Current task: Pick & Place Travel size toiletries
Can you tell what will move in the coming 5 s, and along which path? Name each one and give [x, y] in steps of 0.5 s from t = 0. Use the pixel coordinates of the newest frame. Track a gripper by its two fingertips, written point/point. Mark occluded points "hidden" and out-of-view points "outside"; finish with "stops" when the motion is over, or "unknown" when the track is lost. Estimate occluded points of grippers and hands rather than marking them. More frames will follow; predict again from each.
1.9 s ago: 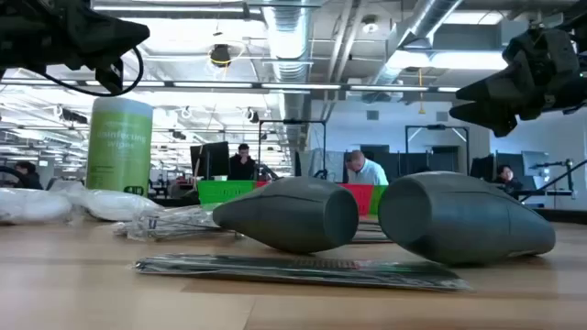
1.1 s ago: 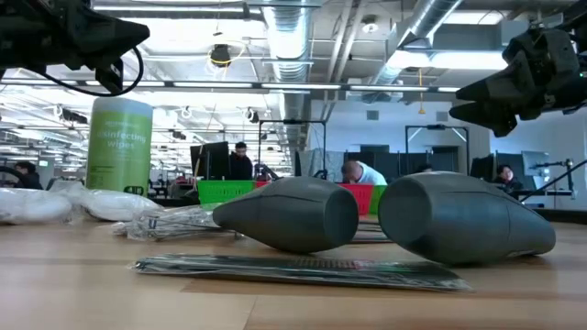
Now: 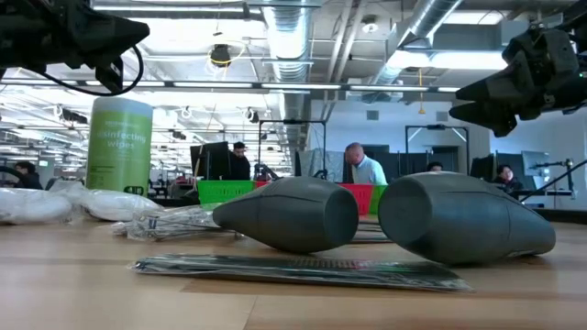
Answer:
robot's left gripper: [149, 30]/[149, 30] [149, 30]/[149, 30] [156, 46]/[156, 46] [163, 43]/[163, 43] [211, 48]/[211, 45] [266, 80]/[267, 72] [294, 109]/[296, 103] stops
robot's right gripper: [455, 98]/[448, 114] [451, 72]/[444, 89] outside/[430, 22] outside/[401, 19] [375, 88]/[375, 96] [393, 156]/[394, 160] [406, 211]/[409, 210] [403, 217]/[405, 217] [392, 245]/[396, 242] [394, 244]/[394, 243] [381, 224]/[381, 224]

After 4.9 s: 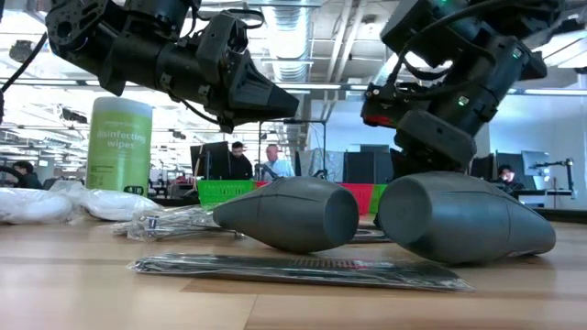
flat plastic-wrapped comb: [369, 226] [356, 195] [343, 164] [336, 146] hidden hidden hidden hidden hidden hidden hidden
robot's left gripper: [295, 111]/[297, 105] [295, 111]/[297, 105] [295, 107]/[297, 100] [262, 64]/[262, 55] [239, 65]/[239, 57] stops
robot's right gripper: [380, 229]/[380, 229] [360, 204]/[360, 204] [345, 149]/[345, 149] [342, 150]/[342, 150] [337, 152]/[337, 152] [329, 167]/[329, 167] [306, 156]/[307, 156] [304, 147]/[307, 154] [314, 130]/[316, 148] [304, 162]/[309, 173] [294, 217]/[302, 218]

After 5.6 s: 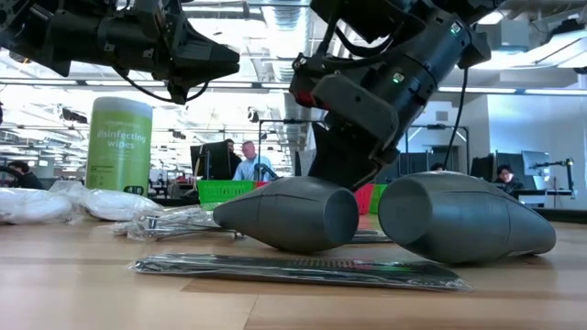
small silver nail clipper: hidden hidden hidden hidden [274, 86] [266, 62] [255, 35] [251, 29] stops
metal clipper in clear wrapper: [180, 224] [172, 225] stops
robot's left gripper: [239, 67]/[239, 58] [239, 68]/[239, 60] [239, 68]/[239, 60] [240, 59]/[239, 50] [241, 55]/[238, 35] [241, 53]/[240, 34] [241, 52]/[240, 33] [243, 35]/[242, 16] [258, 31]/[258, 12] [264, 18]/[264, 10] [264, 16]/[264, 12]
robot's right gripper: [297, 218]/[304, 218] [289, 246]/[292, 245] [292, 224]/[294, 223] [285, 144]/[287, 145] [285, 79]/[288, 80] [278, 62]/[280, 64] [268, 41]/[270, 43] [260, 36]/[263, 38] stops

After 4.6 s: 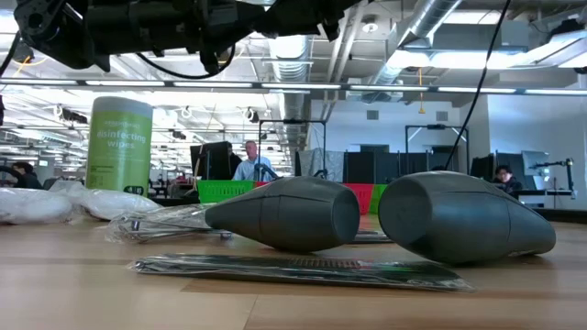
small silver nail clipper: [250, 25] [254, 26] [262, 30] [256, 91] [239, 131] [233, 142] hidden hidden hidden hidden hidden
robot's left gripper: [264, 15]/[263, 11] [264, 15]/[264, 11] [265, 21]/[265, 17] [255, 96]/[257, 94] [237, 127]/[240, 125] [238, 135]/[240, 134] [244, 160]/[247, 160] [240, 161]/[243, 161] [241, 162]/[245, 162] [239, 162]/[247, 162] [254, 135]/[260, 132]
robot's right gripper: [260, 34]/[262, 36] [258, 34]/[264, 40] [269, 61]/[279, 68] [281, 77]/[289, 83] stops

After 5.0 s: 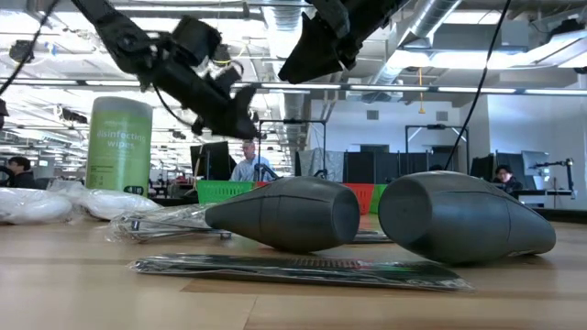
white plastic-wrapped packet: [110, 204] [110, 204] [110, 204] [110, 204] [110, 204] [110, 204] [107, 204] [101, 204] [106, 204] [150, 152] [166, 131]
robot's left gripper: [254, 135]/[260, 132] [221, 102]/[222, 94] [192, 143]/[191, 136] [169, 173]/[170, 167] [148, 184]/[150, 182] [106, 197]/[109, 190] [102, 196]/[106, 185] [91, 209]/[97, 198] [105, 206]/[105, 205] [148, 149]/[148, 148] [163, 128]/[163, 128]
robot's right gripper: [281, 77]/[288, 82] [281, 77]/[288, 82] [281, 77]/[288, 82] [281, 77]/[288, 82] [281, 77]/[288, 82] [281, 77]/[288, 82] [281, 77]/[288, 82] [281, 77]/[288, 82] [281, 77]/[288, 82] [277, 69]/[281, 72] [222, 83]/[223, 74]

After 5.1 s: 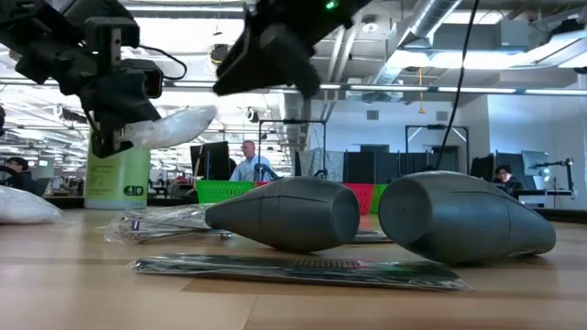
white plastic-wrapped packet: [168, 129] [172, 114] [176, 99] [182, 89] [196, 85] [214, 87] [248, 112] [253, 112] [249, 79] [272, 109] [272, 143]
robot's left gripper: [163, 128]/[163, 127] [174, 102]/[174, 101] [175, 92]/[175, 92] [177, 89]/[177, 87] [183, 94]/[183, 82] [191, 81]/[189, 66] [193, 76]/[191, 61] [194, 71]/[192, 57] [195, 67]/[193, 53] [203, 69]/[201, 56] [204, 71]/[203, 58]
robot's right gripper: [214, 91]/[216, 78] [208, 105]/[211, 79] [205, 93]/[206, 72] [207, 88]/[207, 82] [206, 86]/[206, 85] [240, 84]/[240, 84] [264, 106]/[264, 106] [262, 113]/[262, 113] [266, 71]/[266, 71] [278, 112]/[278, 112] [282, 141]/[282, 141]

